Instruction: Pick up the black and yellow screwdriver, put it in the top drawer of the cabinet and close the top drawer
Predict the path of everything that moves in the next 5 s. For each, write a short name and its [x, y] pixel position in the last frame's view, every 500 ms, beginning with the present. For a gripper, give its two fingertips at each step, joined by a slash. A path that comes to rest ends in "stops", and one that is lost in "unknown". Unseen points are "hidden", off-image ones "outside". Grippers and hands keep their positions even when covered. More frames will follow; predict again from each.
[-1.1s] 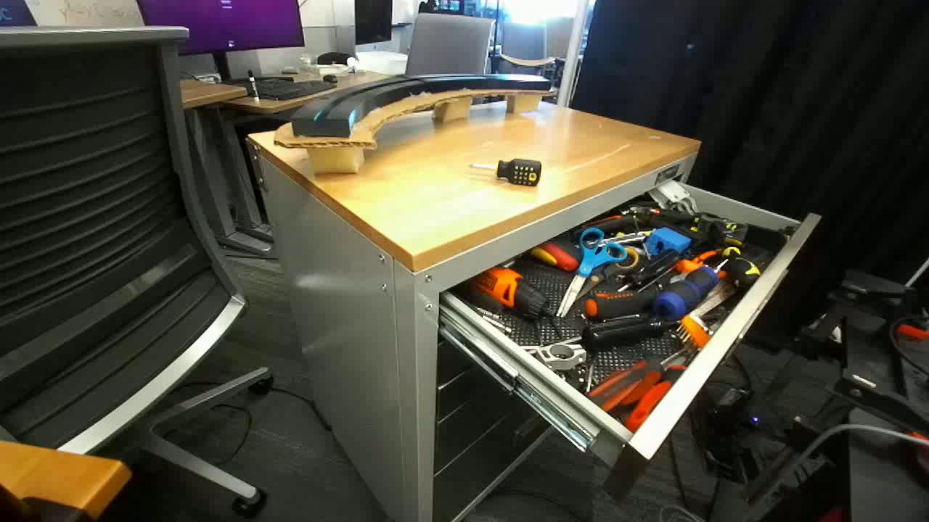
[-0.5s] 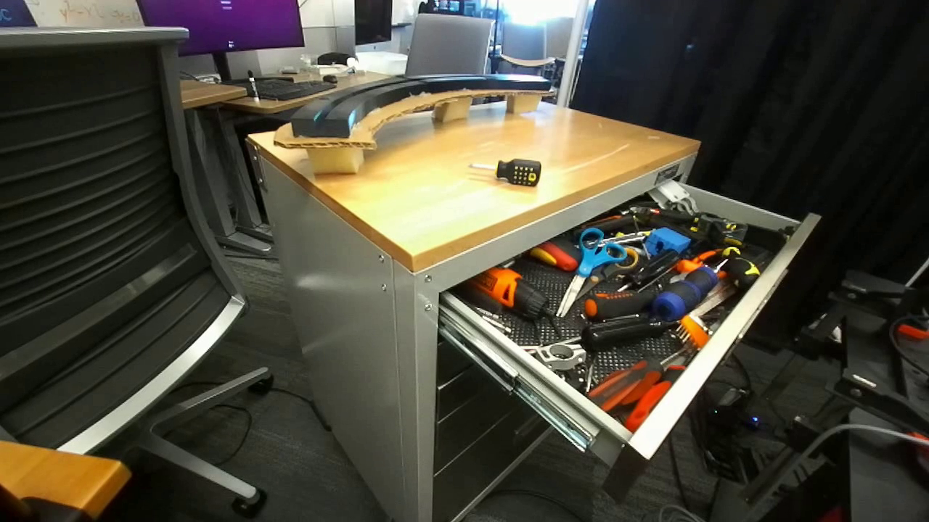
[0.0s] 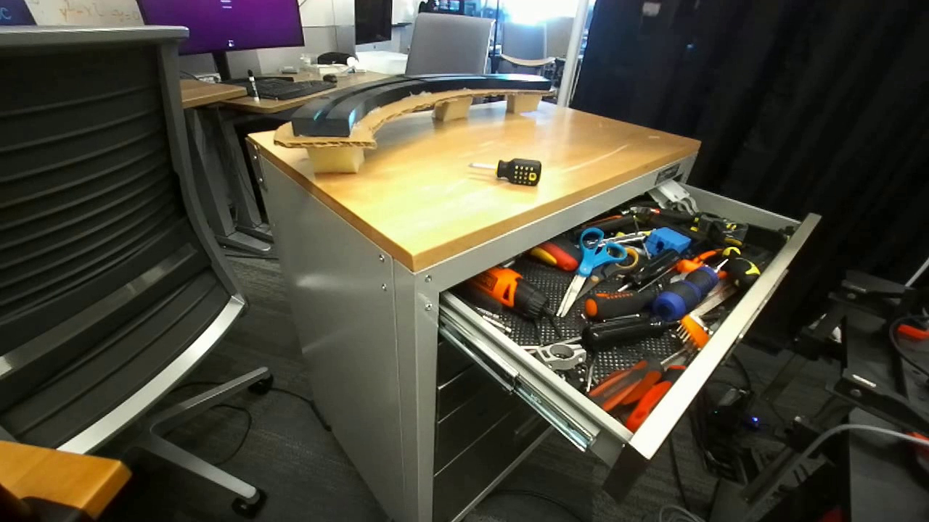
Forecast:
black and yellow screwdriver: [509, 171] [509, 171] [509, 171] [531, 178] [568, 188] [586, 219] [605, 249] [603, 248] [601, 247] [599, 246] hidden
metal tool drawer: [633, 306] [633, 306] [633, 306] [633, 306] [633, 306] [633, 306] [633, 306] [628, 304] [623, 303] [610, 297] [582, 284]
gripper: [674, 34]/[646, 41] [553, 126]/[528, 133] [516, 162]/[495, 174] [519, 175]/[511, 181] [562, 196]/[563, 203] [560, 222]/[566, 239] [603, 207]/[594, 240] [739, 228]/[716, 258] [825, 275]/[808, 285] [765, 282]/[764, 283] [691, 251]/[689, 252]

